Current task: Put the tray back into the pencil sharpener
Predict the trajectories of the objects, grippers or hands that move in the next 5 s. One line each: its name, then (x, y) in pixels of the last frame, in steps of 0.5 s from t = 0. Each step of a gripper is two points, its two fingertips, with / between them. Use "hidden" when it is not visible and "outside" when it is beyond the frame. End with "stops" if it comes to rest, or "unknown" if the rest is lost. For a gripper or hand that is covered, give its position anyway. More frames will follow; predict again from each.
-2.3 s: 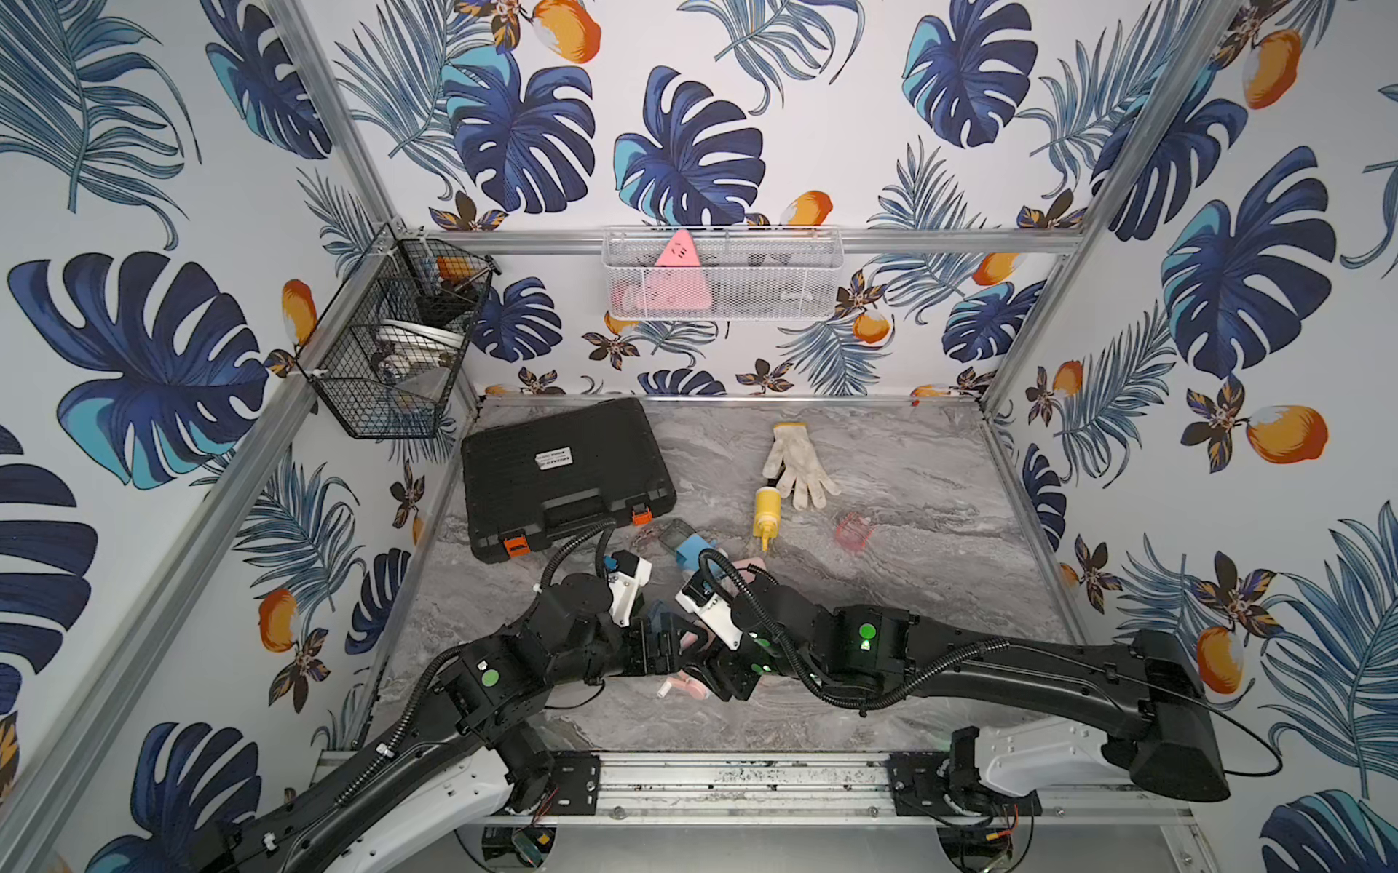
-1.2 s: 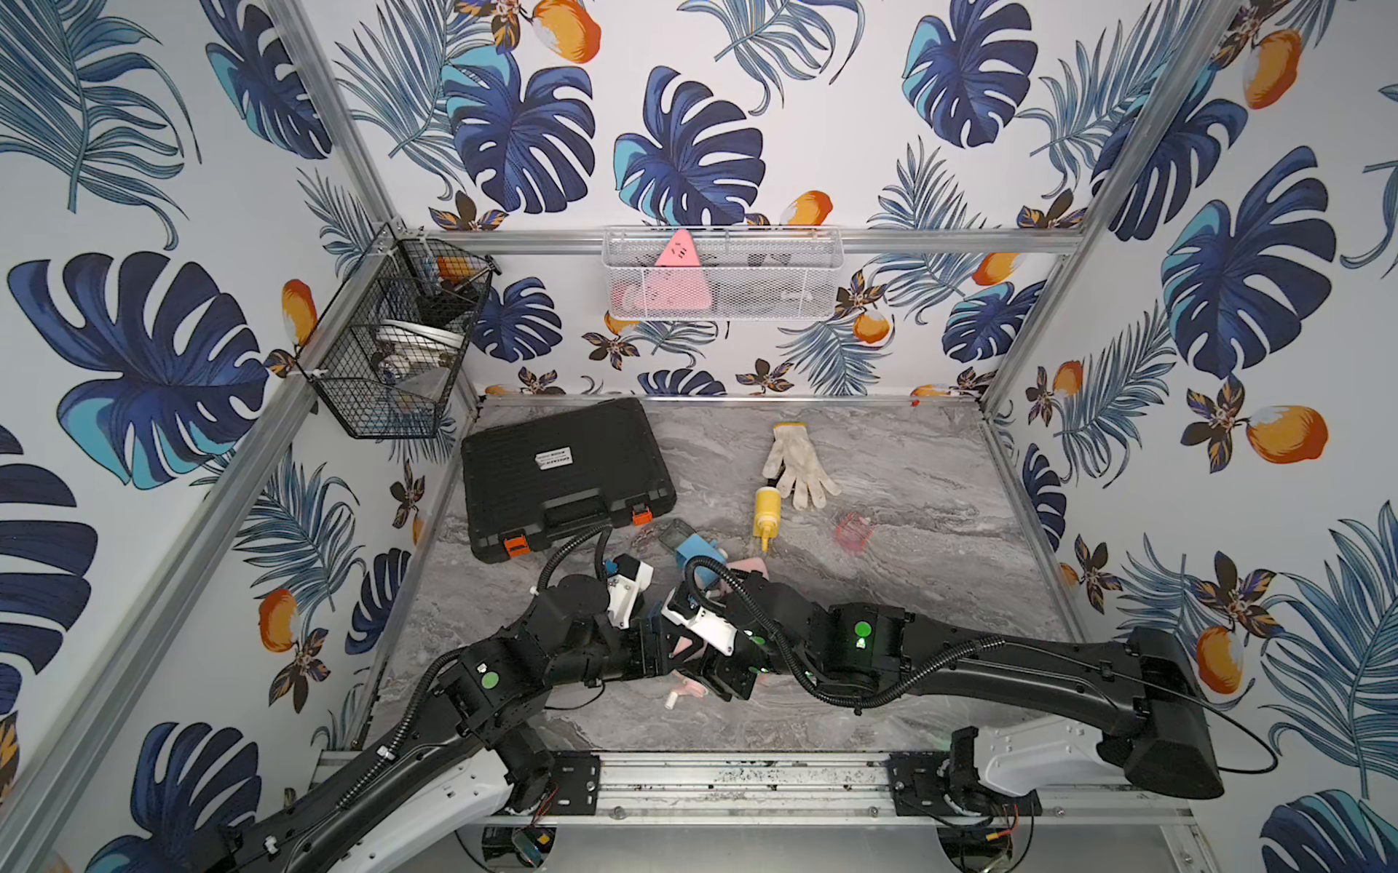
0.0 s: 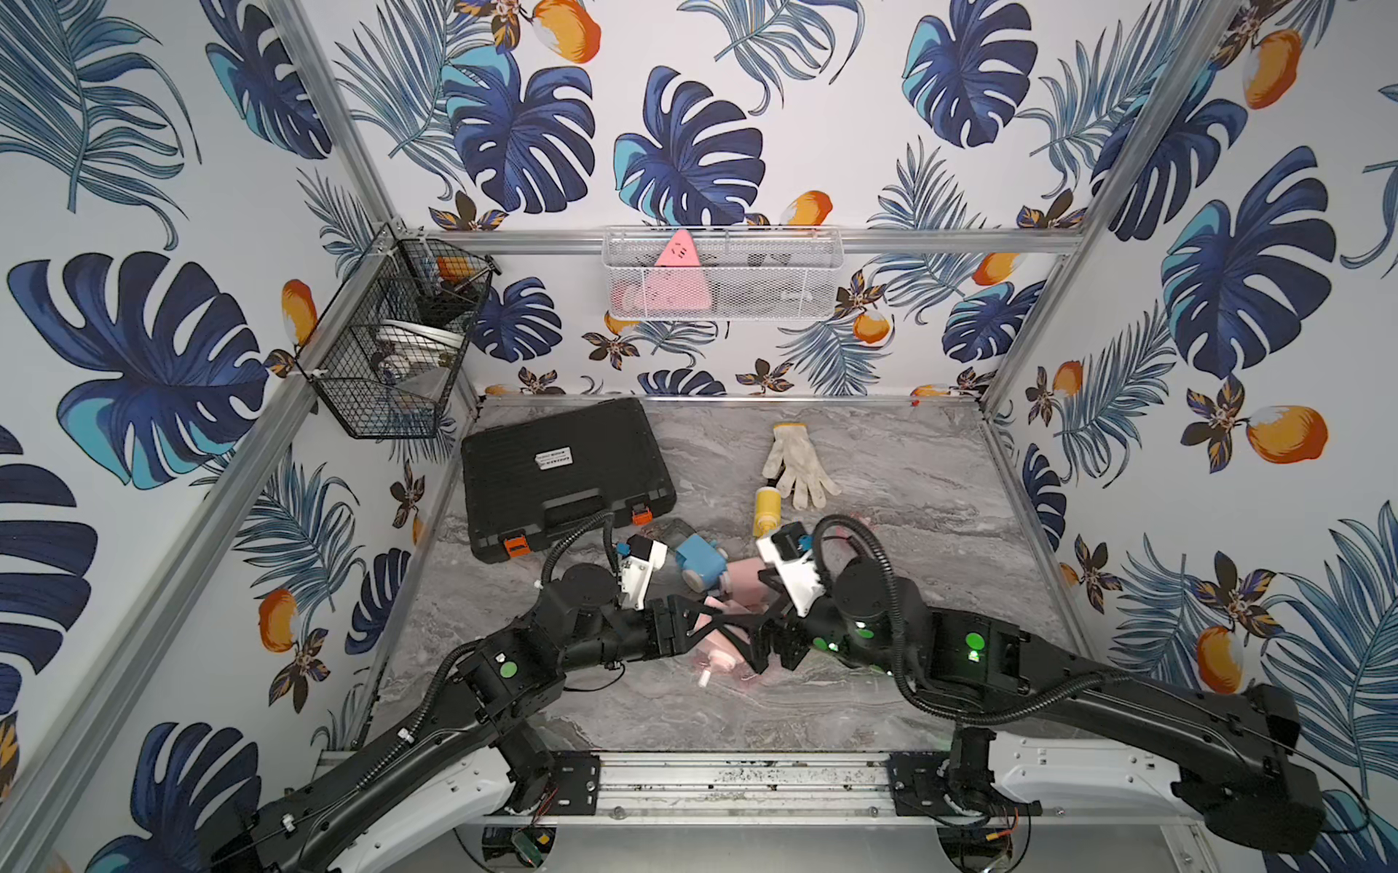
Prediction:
pink pencil sharpener: (721, 642) (730, 622) (730, 607) (732, 599) (738, 590) (765, 582) (765, 596) (744, 654) (734, 709) (741, 710) (748, 707)
robot's left gripper: (701, 621)/(721, 616) (704, 611)/(720, 602) (709, 603)/(719, 591) (707, 597)/(712, 584) (704, 593)/(708, 581) (665, 598)/(689, 581) (605, 603)/(649, 582) (574, 602)/(623, 579) (554, 607)/(602, 579) stops
robot's right gripper: (714, 620)/(757, 578) (741, 616)/(767, 622) (725, 605)/(734, 615) (723, 598)/(727, 608) (716, 591)/(717, 600) (735, 587)/(741, 592) (758, 603)/(783, 592) (740, 678)/(755, 644) (741, 735)/(743, 695) (751, 733)/(751, 694) (753, 733)/(752, 680)

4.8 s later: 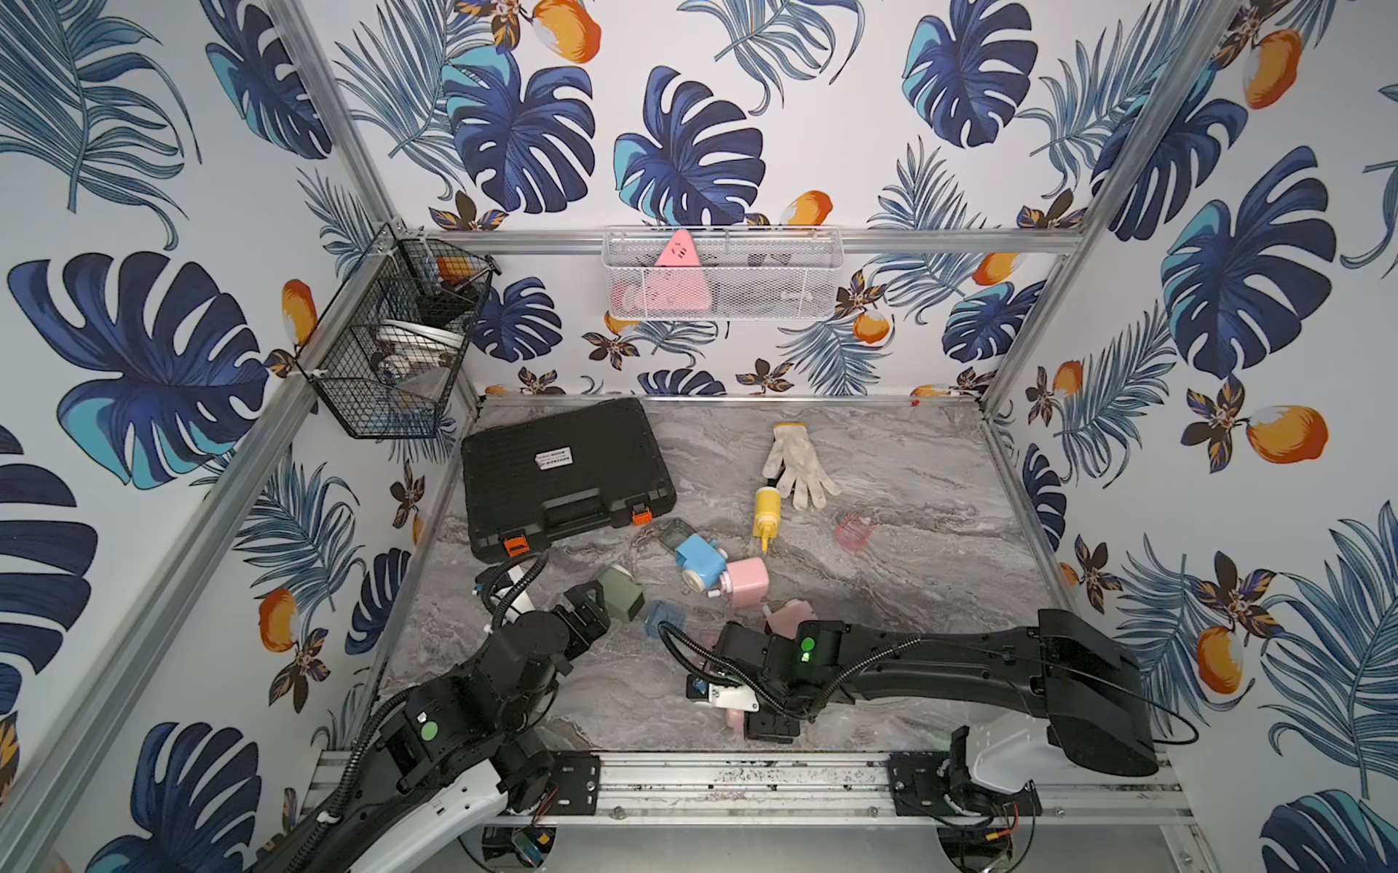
transparent pink tray: (852, 530) (852, 530) (852, 530) (852, 530) (852, 530) (852, 530) (852, 530) (854, 530) (798, 544) (747, 563) (732, 581)
robot's left gripper: (552, 615)/(600, 585) (557, 615)/(606, 585) (590, 604)/(642, 584) (613, 592)/(660, 575) (613, 591)/(657, 574) (614, 591)/(657, 574) (617, 591)/(658, 575) (655, 582)/(699, 570) (750, 587)/(793, 594) (716, 574)/(752, 571) (715, 576)/(741, 574)
robot's right gripper: (754, 731)/(753, 685) (749, 733)/(748, 672) (753, 590)/(790, 570) (887, 530)/(920, 551) (876, 525)/(893, 544) (868, 530)/(878, 541) (867, 537)/(868, 538) (869, 537)/(869, 538) (810, 547)/(811, 548) (759, 570)/(760, 571) (738, 581)/(739, 582)

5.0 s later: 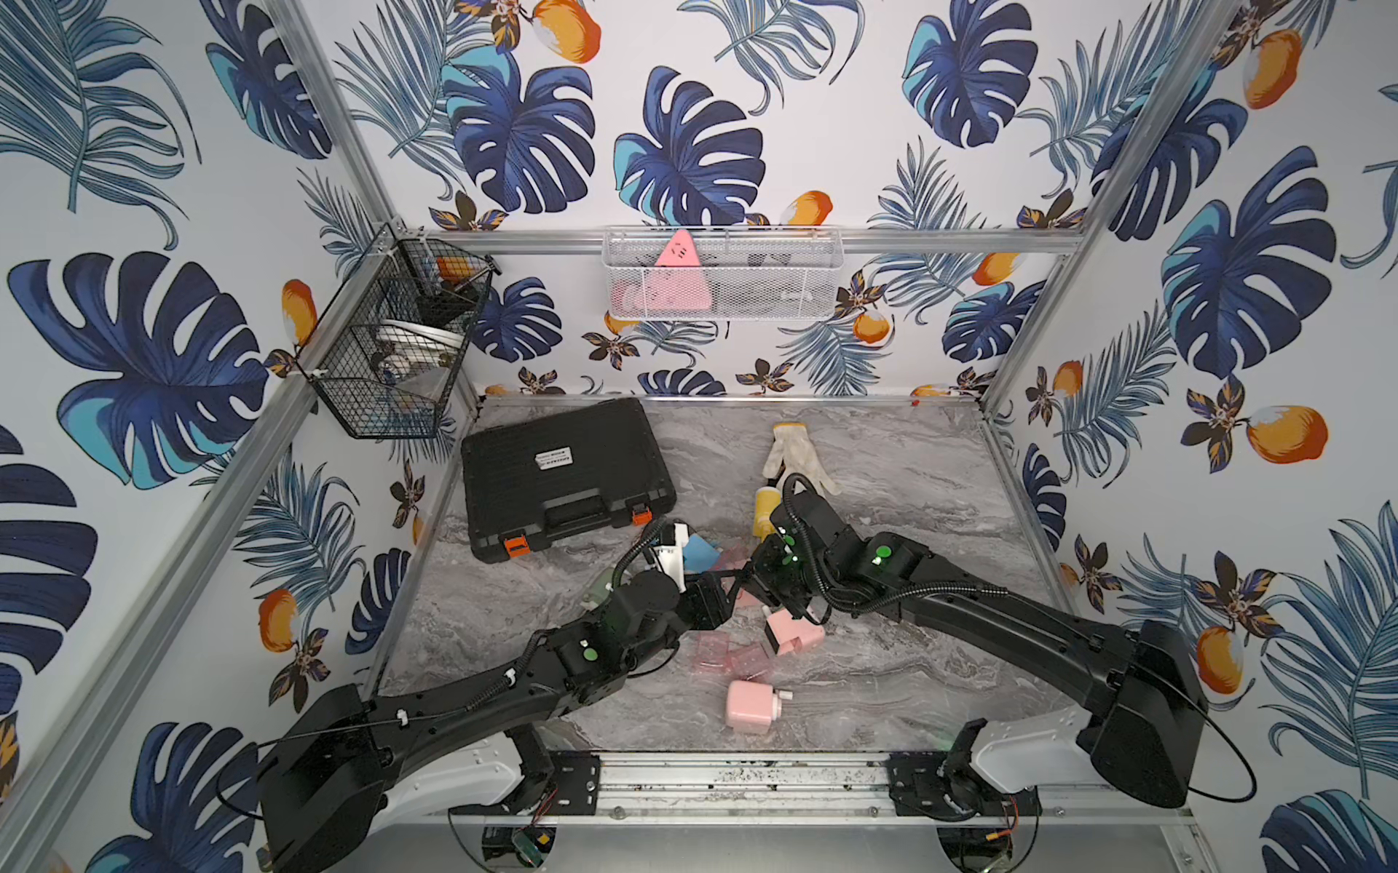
transparent pink tray: (732, 581) (727, 581) (721, 577) (717, 591) (713, 616) (708, 633) (703, 639) (707, 639) (715, 650) hidden hidden
robot's left gripper: (715, 576)/(741, 574) (718, 574)/(735, 573) (713, 570)/(728, 567) (700, 577)/(715, 573) (693, 610)/(705, 606) (697, 626)/(709, 622) (699, 631)/(711, 628) (699, 626)/(721, 619) (638, 607)/(679, 594) (545, 643)/(584, 611) (473, 659)/(507, 617)
robot's right gripper: (738, 581)/(739, 582) (732, 582)/(733, 583) (726, 574)/(746, 597) (761, 551)/(791, 558) (732, 644)/(739, 606) (717, 657)/(715, 631) (715, 651)/(713, 637) (716, 647)/(716, 645) (741, 656)/(741, 654) (700, 716)/(700, 714) (679, 732)/(679, 730)

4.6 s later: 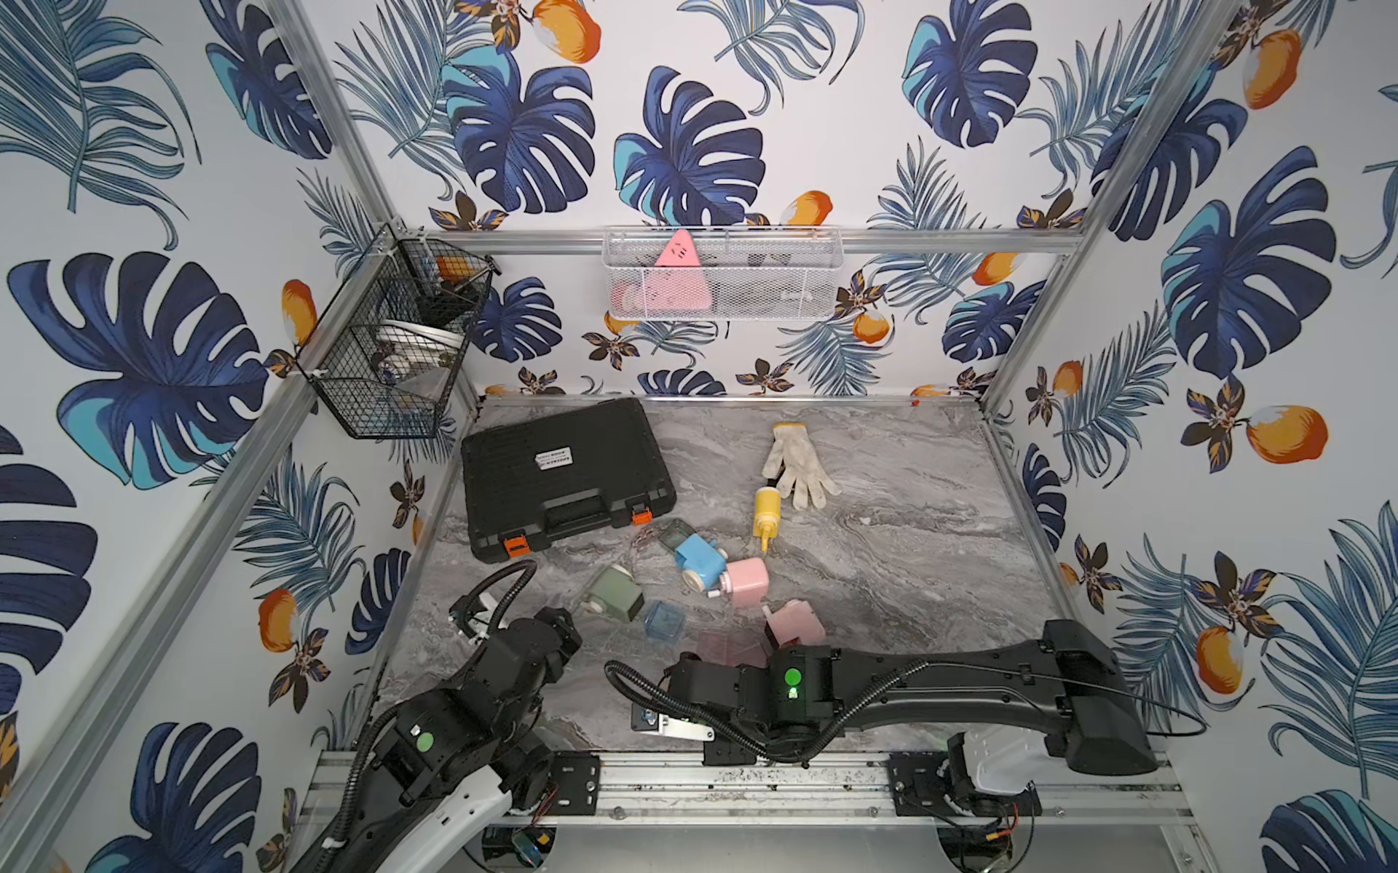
transparent pink tray: hidden hidden hidden (682, 705) (682, 705) (682, 705) (682, 705) (688, 705) (701, 707) (712, 707) (718, 707)
robot's left gripper: (530, 648)/(568, 612) (467, 661)/(502, 618) (463, 659)/(500, 617) (530, 638)/(574, 611) (619, 670)/(655, 660) (644, 688)/(673, 682) (652, 700)/(677, 696) (665, 704)/(685, 702) (679, 707)/(697, 705) (693, 710)/(711, 710) (703, 712)/(722, 711)
robot's right gripper: (697, 723)/(697, 721) (680, 727)/(680, 726) (688, 733)/(688, 716) (697, 706)/(704, 679) (744, 706)/(770, 656) (771, 713)/(782, 658) (764, 724)/(770, 671) (757, 733)/(760, 685) stops

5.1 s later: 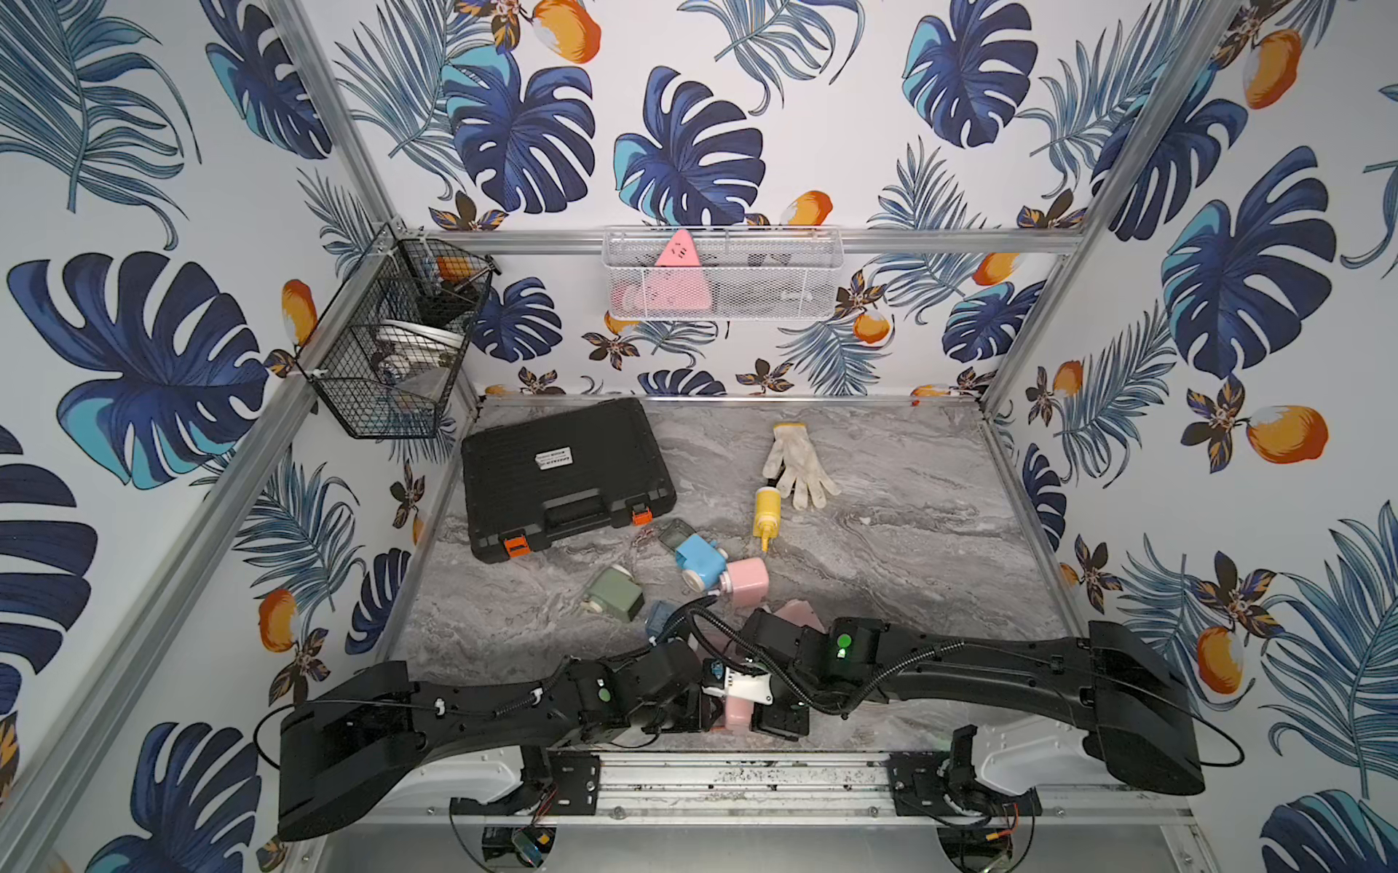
transparent pink tray: (719, 707) (719, 707) (729, 707) (741, 707) stops
robot's left gripper: (701, 710)/(722, 710) (676, 693)/(689, 692) (712, 711)/(718, 710) (714, 715)/(720, 713) (699, 712)/(706, 710) (701, 712)/(709, 710) (709, 714)/(716, 712) (716, 715)/(723, 714) (729, 716)/(734, 714) (734, 715)/(739, 713) (696, 702)/(704, 698)
robot's right gripper: (753, 729)/(756, 687) (753, 728)/(755, 686) (753, 727)/(755, 685) (751, 725)/(755, 673) (755, 689)/(768, 635) (788, 727)/(788, 673) (781, 733)/(779, 689) stops

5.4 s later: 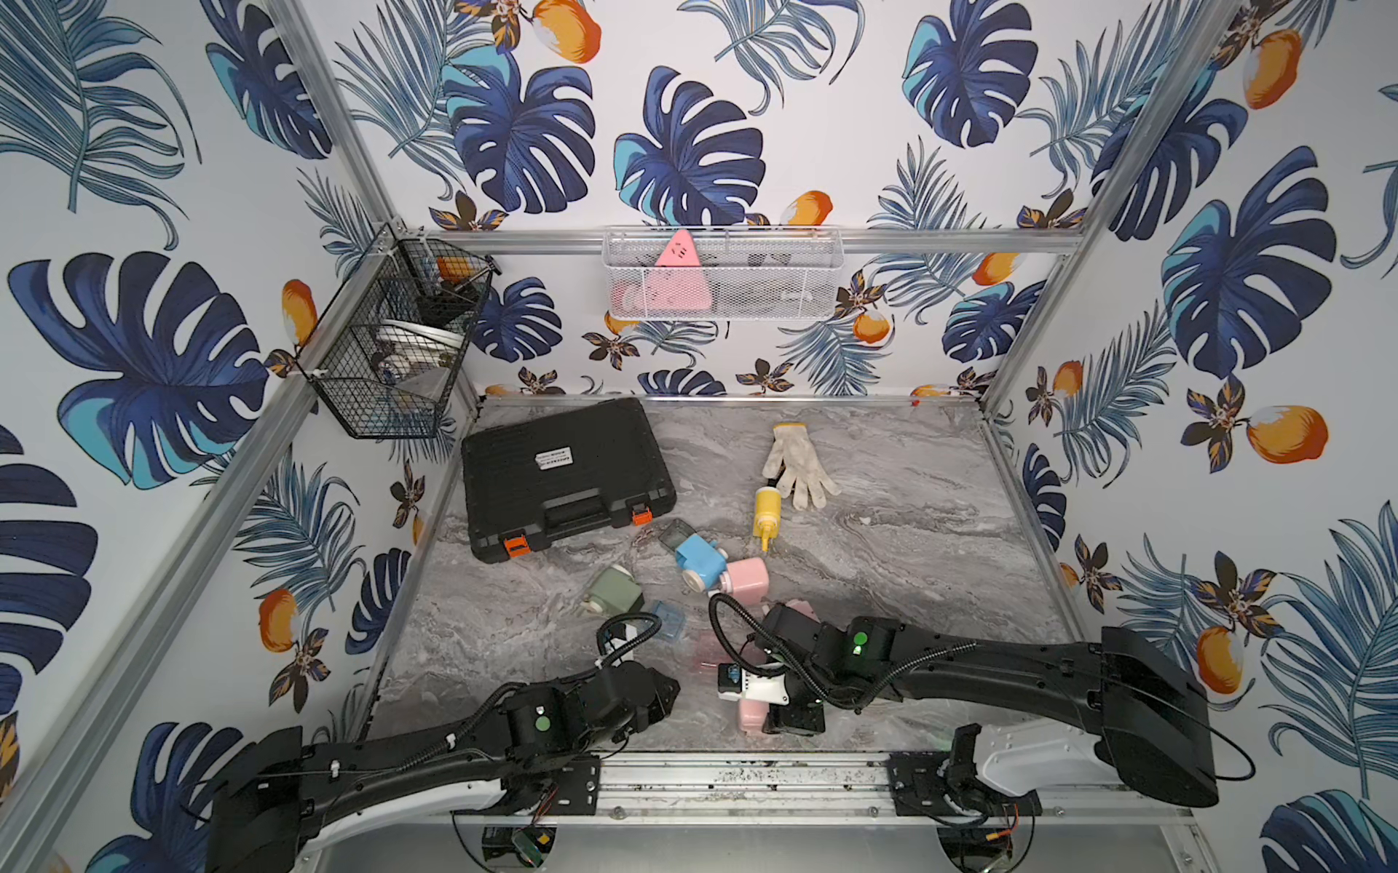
pink pencil sharpener: (760, 705) (756, 698) (771, 572) hidden (819, 524) stops
robot's left gripper: (670, 690)/(679, 686) (648, 669)/(659, 664) (621, 644)/(632, 638) (617, 638)/(629, 633) (628, 638)/(641, 634) (634, 636)/(647, 632) (637, 635)/(649, 631) (638, 634)/(650, 630) (648, 634)/(665, 630) (680, 643)/(711, 643) (692, 633)/(730, 642)
robot's right gripper: (766, 730)/(764, 694) (760, 723)/(760, 686) (758, 586)/(784, 561) (824, 518)/(856, 517) (808, 516)/(838, 519) (800, 522)/(829, 524) (799, 522)/(827, 524) (795, 512)/(838, 516) (805, 559)/(850, 559) (819, 591)/(866, 591) (825, 595)/(872, 597)

